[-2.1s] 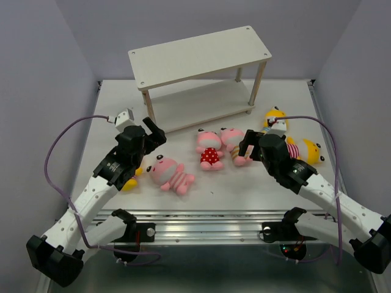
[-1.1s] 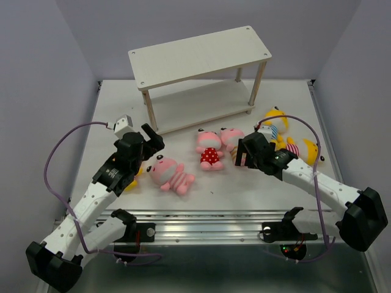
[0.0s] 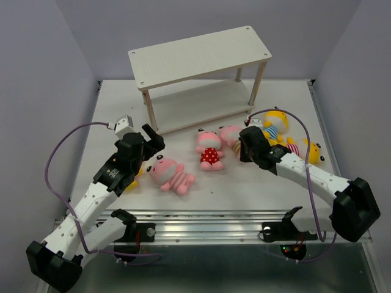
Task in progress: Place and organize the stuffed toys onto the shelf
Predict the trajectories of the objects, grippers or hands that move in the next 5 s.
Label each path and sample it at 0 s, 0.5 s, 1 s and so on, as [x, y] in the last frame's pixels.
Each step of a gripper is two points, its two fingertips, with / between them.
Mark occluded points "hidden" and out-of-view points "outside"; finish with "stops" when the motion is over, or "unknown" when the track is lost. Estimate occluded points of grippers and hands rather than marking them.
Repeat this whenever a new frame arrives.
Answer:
pink plush with tan stripes: [236, 142] [234, 108] [224, 98] [230, 95] stops
robot's left gripper: [143, 147]/[161, 137] [144, 146]/[162, 137] [145, 149]/[163, 140] [144, 150]/[162, 140] [144, 150]/[162, 141] [144, 151]/[161, 142] [143, 151]/[161, 142] [144, 151]/[161, 142] [145, 152]/[162, 143] [147, 161]/[164, 151] [147, 166]/[164, 156]
robot's right gripper: [243, 153]/[243, 153] [243, 125]/[244, 125] [235, 112]/[236, 112] [236, 107]/[237, 107] [234, 106]/[235, 106] [234, 105]/[237, 105] [231, 102]/[239, 103] [226, 100]/[239, 101] [227, 105]/[246, 105] [218, 150]/[235, 144] [210, 165]/[226, 163]

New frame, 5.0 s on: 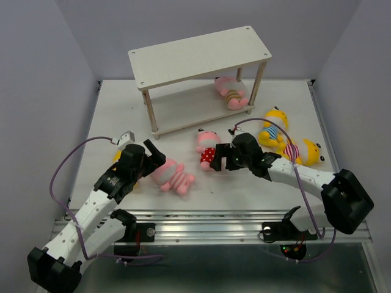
pink plush in red polka dots: [210, 150] [210, 150] [210, 150] [207, 131] [204, 113] [205, 107] [204, 106] [202, 103] stops
robot's right gripper: [210, 165]/[226, 163] [214, 165]/[224, 165] [219, 164]/[219, 164] [217, 141]/[217, 141] [213, 126]/[213, 126] [213, 118]/[213, 118] [211, 115]/[211, 115] [209, 114]/[209, 114] [209, 113]/[211, 112] [207, 113]/[214, 111] [206, 110]/[219, 106]

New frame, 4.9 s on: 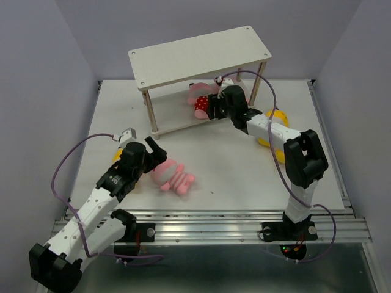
pink plush with pink stripes: [170, 175] [170, 175] [170, 175] [170, 175] [171, 176] [175, 158] [181, 134] [180, 118] [177, 112] [175, 111] [172, 110]
robot's left gripper: [148, 161]/[165, 152] [148, 164]/[164, 154] [146, 170]/[162, 158] [147, 171]/[162, 158] [146, 170]/[161, 157] [143, 165]/[159, 152] [141, 163]/[157, 151] stops
robot's right gripper: [207, 111]/[217, 108] [206, 112]/[223, 106] [196, 150]/[210, 138] [182, 180]/[194, 167] [188, 181]/[189, 180] [191, 163]/[191, 163] [195, 139]/[195, 139] [192, 122]/[192, 122] [186, 119]/[186, 119] stops

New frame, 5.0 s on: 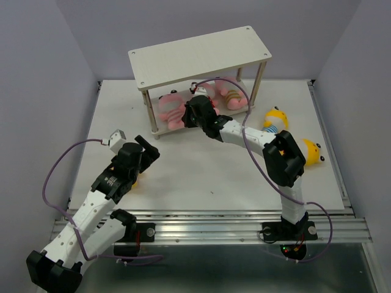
yellow plush with blue stripes: [273, 127] [273, 127] [273, 127] [273, 127] [273, 127] [273, 127] [273, 127] [273, 127] [273, 127] [275, 124] [291, 75]
robot's left gripper: [140, 161]/[156, 149] [140, 161]/[156, 149] [140, 161]/[156, 149] [140, 161]/[156, 149] [142, 162]/[157, 149] [146, 160]/[162, 148] stops
robot's right gripper: [184, 118]/[184, 118] [181, 117]/[185, 117] [178, 117]/[187, 117] [176, 115]/[193, 114] [188, 116]/[206, 114] [243, 128]/[263, 134] [258, 135]/[276, 142] [260, 137]/[270, 141] [265, 135]/[270, 137] [273, 130]/[273, 130] [293, 82]/[293, 82]

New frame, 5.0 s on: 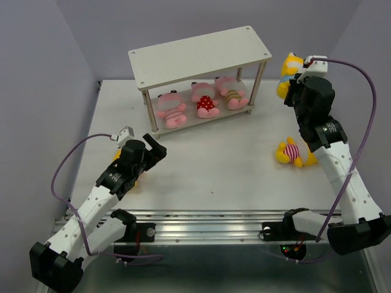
yellow plush with blue stripes: [291, 75] [256, 46] [232, 44] [232, 40] stops
robot's left gripper: [149, 159]/[165, 148] [149, 158]/[165, 148] [148, 158]/[164, 148] [148, 159]/[165, 148] [148, 159]/[165, 148] [148, 159]/[164, 148] [148, 159]/[164, 148] [141, 150]/[158, 139] [133, 157]/[149, 144] [149, 157]/[165, 147] [157, 151]/[174, 143]
robot's right gripper: [292, 85]/[292, 85] [264, 56]/[264, 56] [251, 48]/[251, 48] [252, 48]/[252, 48] [251, 47]/[251, 47] [247, 48]/[251, 47] [243, 50]/[253, 46] [244, 45]/[262, 37] [257, 62]/[280, 56] [267, 124]/[287, 133] [267, 142]/[284, 153]

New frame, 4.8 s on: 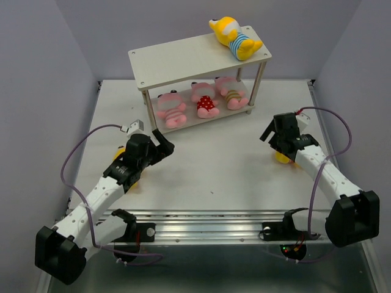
yellow plush with red stripes: [299, 152] [299, 152] [298, 151] [298, 151] [299, 150] [292, 130] [293, 88] [270, 59] [234, 47] [200, 48] [189, 50]
robot's left gripper: [156, 153]/[173, 145] [158, 150]/[174, 143] [158, 151]/[175, 143] [158, 151]/[175, 143] [158, 150]/[175, 142] [158, 149]/[175, 142] [157, 149]/[173, 142] [153, 149]/[170, 141] [152, 149]/[169, 141] [150, 149]/[167, 141] [146, 150]/[163, 141]
robot's right gripper: [267, 138]/[285, 149] [270, 143]/[287, 154] [275, 143]/[286, 150] [281, 144]/[287, 148] [287, 146]/[287, 146] [292, 125]/[292, 125] [292, 87]/[292, 87] [284, 51]/[284, 51] [247, 38]/[247, 38] [204, 38]/[204, 38] [189, 52]/[189, 52]

